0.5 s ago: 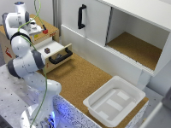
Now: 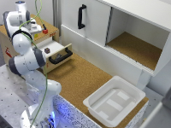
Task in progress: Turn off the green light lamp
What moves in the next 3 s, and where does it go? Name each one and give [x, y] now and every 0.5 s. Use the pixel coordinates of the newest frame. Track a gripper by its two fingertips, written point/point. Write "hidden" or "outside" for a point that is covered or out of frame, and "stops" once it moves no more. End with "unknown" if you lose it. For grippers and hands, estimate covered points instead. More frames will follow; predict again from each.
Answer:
gripper: [33, 37]/[23, 40] [29, 31]/[20, 35] [24, 30]/[16, 35] [22, 31]/[19, 33] [23, 34]/[23, 34] [23, 34]/[23, 34] [22, 29]/[22, 29]

